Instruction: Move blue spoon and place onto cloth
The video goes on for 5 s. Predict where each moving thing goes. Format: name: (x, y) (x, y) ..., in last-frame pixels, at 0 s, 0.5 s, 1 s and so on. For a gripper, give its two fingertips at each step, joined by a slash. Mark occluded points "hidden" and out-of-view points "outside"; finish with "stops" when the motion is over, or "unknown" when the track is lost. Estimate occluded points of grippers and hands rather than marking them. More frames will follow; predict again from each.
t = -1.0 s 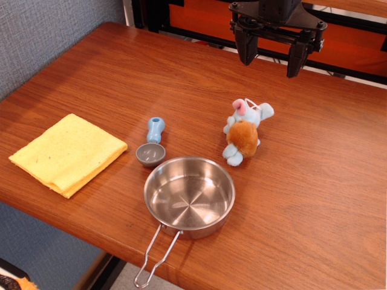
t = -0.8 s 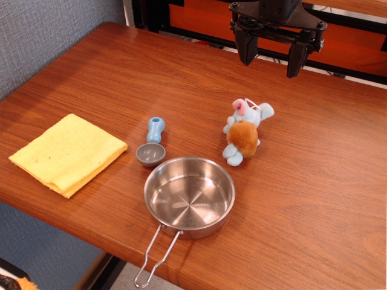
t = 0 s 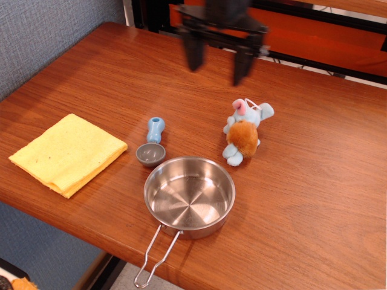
gray spoon with blue handle: (152, 144) (152, 144) (152, 144) (152, 144) (152, 144) (148, 138) (125, 117) (62, 123) (52, 144) (54, 148) (54, 148)
black robot gripper: (193, 71)/(236, 85) (147, 85)/(188, 98) (133, 109)/(173, 121) (134, 127)/(170, 137) (141, 138)/(171, 146) (144, 136)/(160, 140) (122, 115)/(140, 121) (56, 121)/(76, 125) (45, 143)/(65, 145) (61, 123)/(98, 130) (98, 85)/(146, 101)

